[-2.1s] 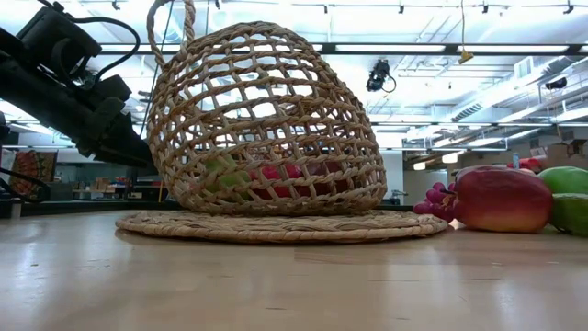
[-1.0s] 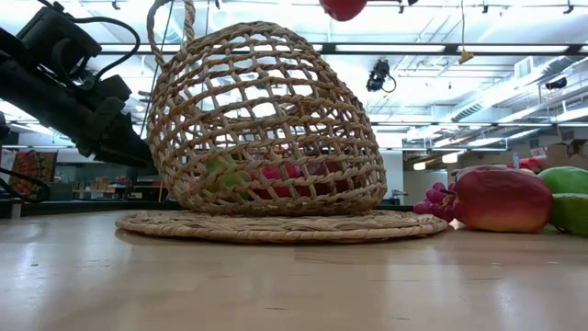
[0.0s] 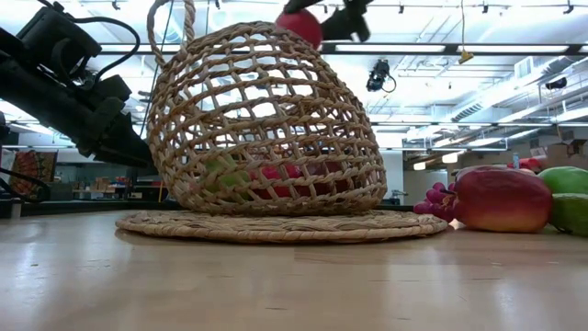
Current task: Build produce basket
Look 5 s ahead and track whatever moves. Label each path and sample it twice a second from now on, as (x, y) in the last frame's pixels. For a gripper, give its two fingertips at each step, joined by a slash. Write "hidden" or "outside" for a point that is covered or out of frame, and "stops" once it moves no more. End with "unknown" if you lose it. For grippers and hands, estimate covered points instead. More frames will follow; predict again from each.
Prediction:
round red fruit: (298, 31) (257, 54) (239, 80) (245, 101) (260, 120) (282, 140) (273, 161) (257, 173) (251, 175) stops
robot's right gripper: (284, 10)/(304, 38) (238, 29)/(260, 52) (220, 67)/(241, 87) (213, 82)/(231, 103) (257, 111)/(269, 133) (273, 118)/(276, 141) (264, 118)/(271, 140) (239, 65)/(251, 86) (255, 30)/(272, 44) (323, 16)/(333, 22) (402, 21)/(401, 27)

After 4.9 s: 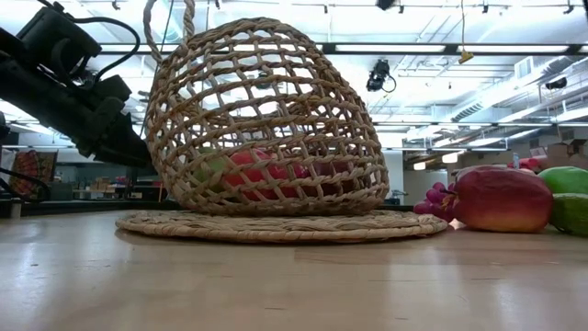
robot's right gripper: (383, 9)/(386, 14) outside/(418, 6) (471, 99)/(463, 103) (547, 122)/(520, 129) outside outside outside outside outside outside outside

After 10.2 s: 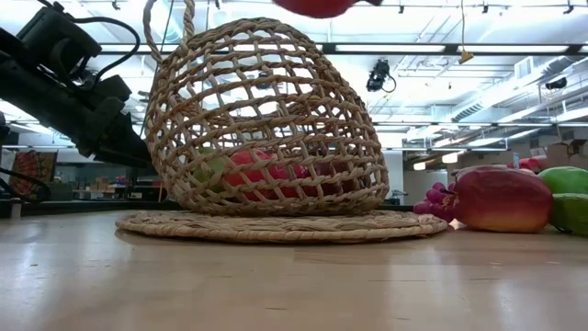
oblong red fruit: (313, 0) (254, 15) (242, 54) (229, 94) (226, 140) (235, 155) (233, 166) (231, 173) stops
robot's right gripper: outside/(326, 10) (257, 8)/(275, 35) (230, 46)/(249, 72) (231, 81)/(245, 101) (241, 139)/(250, 150) (260, 144)/(267, 156) (271, 125)/(279, 137) (274, 59)/(289, 70) (339, 5)/(348, 24) (396, 36)/(391, 48) (456, 122)/(444, 125)

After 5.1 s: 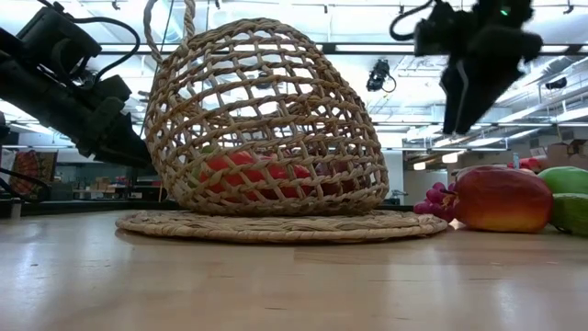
red and yellow apple: (503, 200) (503, 200) (503, 200) (503, 200) (502, 199) (500, 199) (499, 199) (498, 198) (500, 195) (499, 179) (492, 128)
robot's right gripper: (460, 134)/(447, 135) (463, 122)/(450, 126) (516, 89)/(478, 88) (575, 136)/(519, 128) (528, 145)/(499, 127) (517, 173)/(493, 159) (493, 195)/(477, 186) (495, 200)/(475, 192) (502, 185)/(469, 183) (499, 175)/(465, 177) (497, 117)/(450, 138)

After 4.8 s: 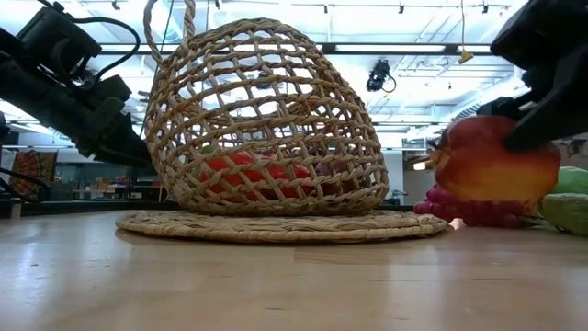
red and yellow apple: (496, 161) (490, 112) hidden hidden (421, 20) (410, 32) (404, 38) (409, 23) (412, 7) (411, 2) hidden
robot's right gripper: (502, 145)/(458, 158) outside/(439, 53) outside outside outside (409, 43)/(399, 18) (406, 36)/(396, 27) (406, 1)/(398, 54) outside/(405, 36) outside/(403, 28) outside

